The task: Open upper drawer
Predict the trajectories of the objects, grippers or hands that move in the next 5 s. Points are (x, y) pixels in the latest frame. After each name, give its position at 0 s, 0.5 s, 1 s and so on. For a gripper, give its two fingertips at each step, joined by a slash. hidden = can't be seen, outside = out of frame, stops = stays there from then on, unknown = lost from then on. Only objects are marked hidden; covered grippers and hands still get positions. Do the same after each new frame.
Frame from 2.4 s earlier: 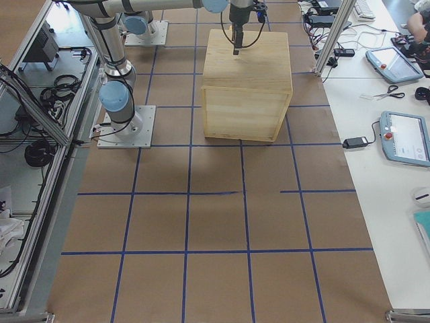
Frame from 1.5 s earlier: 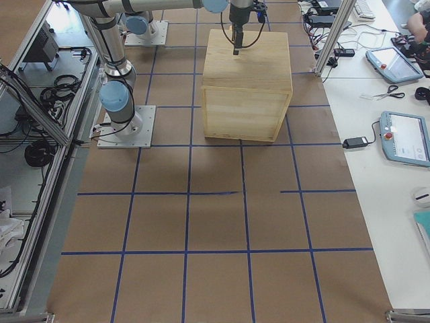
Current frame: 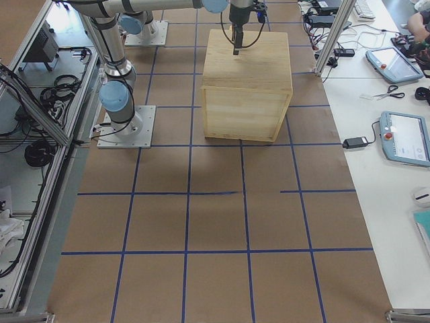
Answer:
right gripper: (247, 27)/(247, 23) (246, 33)/(246, 29) (246, 37)/(246, 33) (246, 41)/(246, 37) (246, 42)/(246, 39) (246, 43)/(246, 40) (246, 43)/(246, 40) (246, 42)/(246, 39) (246, 38)/(246, 35) (246, 34)/(246, 31) (246, 30)/(246, 27)

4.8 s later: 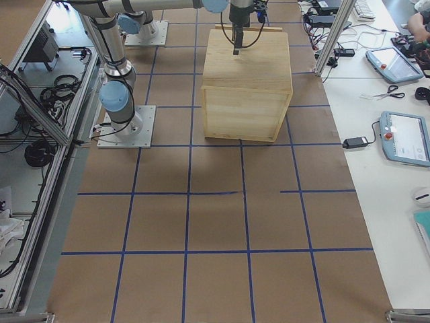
wooden upper drawer: (247, 53) (247, 48) (248, 43) (248, 38) (248, 34) stops
right gripper: (246, 32)/(246, 29) (246, 27)/(246, 25) (246, 23)/(246, 20) (247, 19)/(247, 16) (247, 15)/(247, 13) (247, 13)/(247, 10) (247, 11)/(247, 8) (247, 10)/(247, 6) (247, 8)/(247, 4) (247, 10)/(247, 6) (247, 12)/(247, 8)

